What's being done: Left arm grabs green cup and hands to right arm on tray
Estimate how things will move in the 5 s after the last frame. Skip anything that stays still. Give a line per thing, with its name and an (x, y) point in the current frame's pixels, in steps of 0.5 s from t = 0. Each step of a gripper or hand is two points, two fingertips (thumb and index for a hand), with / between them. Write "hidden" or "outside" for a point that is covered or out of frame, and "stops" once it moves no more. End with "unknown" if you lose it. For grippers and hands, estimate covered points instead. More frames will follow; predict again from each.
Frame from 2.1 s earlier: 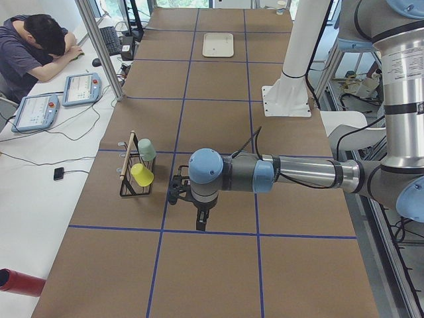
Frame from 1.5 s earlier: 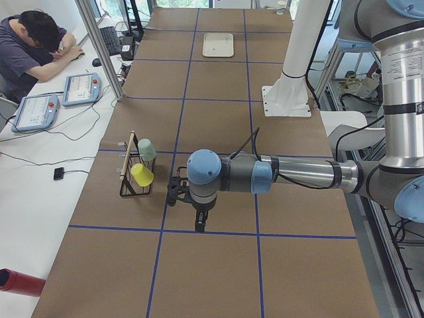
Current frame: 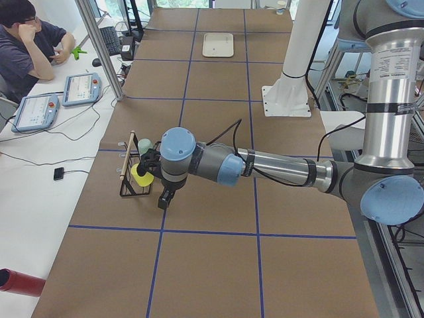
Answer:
pale green cup: (146, 150) (146, 150) (146, 150) (146, 150) (146, 150) (146, 150) (146, 150) (146, 149) (146, 149) (147, 145) (148, 136)
hand on the left: (33, 26)/(36, 25) (34, 26)/(38, 26) (34, 25)/(39, 27) (35, 25)/(41, 28) (36, 25)/(43, 30) (36, 25)/(42, 30) (36, 25)/(42, 30) (36, 26)/(43, 31) stops
robot's left gripper: (166, 204)/(177, 183) (156, 176)/(169, 158) (154, 154)/(163, 137) (148, 146)/(155, 131) (143, 148)/(149, 133) (143, 150)/(149, 136) (143, 151)/(150, 138) (144, 152)/(150, 140) (144, 152)/(149, 142) (143, 148)/(147, 139) (143, 140)/(148, 130)
robot's right gripper: (213, 1)/outside (209, 6)/(204, 1) (206, 10)/(201, 6) stops

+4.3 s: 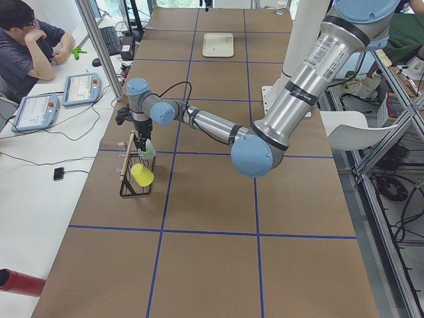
pale green cup: (146, 149) (148, 140) (149, 131) (150, 122) (160, 110) (169, 99) hidden hidden hidden (228, 40) (229, 40)
hand on the left: (36, 27)/(44, 33) (36, 28)/(44, 33) (36, 28)/(44, 34) (36, 28)/(44, 34) (36, 28)/(43, 34) (38, 29)/(45, 34) (49, 30)/(56, 34) (61, 30)/(68, 34) (61, 30)/(67, 33) (59, 29)/(65, 32) (54, 25)/(59, 27)
hand on the right: (56, 51)/(51, 58) (56, 51)/(51, 58) (56, 51)/(51, 58) (56, 51)/(51, 58) (56, 51)/(51, 58) (56, 51)/(51, 58) (57, 51)/(53, 58) (59, 50)/(55, 58) (59, 50)/(55, 57) (58, 49)/(55, 55) (54, 32)/(54, 32)
robot's left gripper: (144, 151)/(148, 141) (142, 143)/(146, 134) (145, 132)/(150, 122) (149, 123)/(152, 113) (160, 115)/(162, 105) (174, 99)/(173, 88) (189, 78)/(187, 65) (205, 64)/(204, 50) (216, 53)/(215, 40) (223, 52)/(222, 38) (226, 51)/(225, 38)
robot's right gripper: (206, 12)/(201, 7) (206, 12)/(201, 7) (206, 11)/(201, 7) (207, 14)/(202, 10) (204, 21)/(201, 19) (199, 27)/(198, 28) (200, 23)/(199, 31) (210, 20)/(208, 32) (223, 17)/(219, 32) (235, 15)/(231, 33) (237, 15)/(234, 35)

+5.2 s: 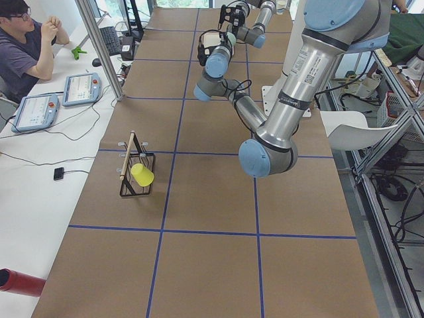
pale green cup: (229, 40) (230, 39) (230, 39) (230, 39) (229, 39) (224, 39) (215, 40) (207, 41) (200, 40) (199, 37) (207, 31)
robot's left gripper: (227, 51)/(226, 37) (227, 50)/(226, 36) (228, 50)/(227, 37) (229, 50)/(228, 37) (229, 50)/(228, 37) (229, 51)/(228, 34) (228, 54)/(227, 34) (223, 62)/(221, 43) (208, 77)/(205, 57) (188, 95)/(188, 76) (178, 131)/(182, 113)
robot's right gripper: (236, 15)/(232, 35) (232, 17)/(229, 36) (228, 16)/(225, 35) (226, 19)/(224, 38) (226, 24)/(224, 38) (224, 33)/(224, 34) (220, 30)/(220, 31) (203, 37)/(203, 37) (194, 40)/(194, 40) (197, 35)/(197, 35) (205, 29)/(205, 29)

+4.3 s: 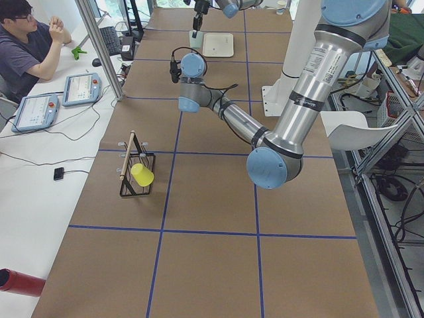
pale green cup: (195, 40) (204, 33) (212, 27) (216, 25) (214, 31) (216, 38) stops
robot's left gripper: (196, 85)/(195, 66) (180, 112)/(182, 95) (176, 159)/(183, 142) (175, 199)/(188, 181) (183, 229)/(197, 208) (186, 233)/(199, 211) (187, 235)/(200, 212) (192, 241)/(202, 216) (195, 239)/(200, 213) (192, 234)/(197, 208) (193, 236)/(198, 210)
robot's right gripper: (194, 37)/(194, 37) (201, 32)/(201, 32) (211, 25)/(211, 25) (215, 26)/(215, 26) (214, 35)/(214, 34) (215, 40)/(215, 39) (216, 38)/(214, 33) (213, 23)/(210, 17) (214, 9)/(211, 4) (220, 1)/outside outside

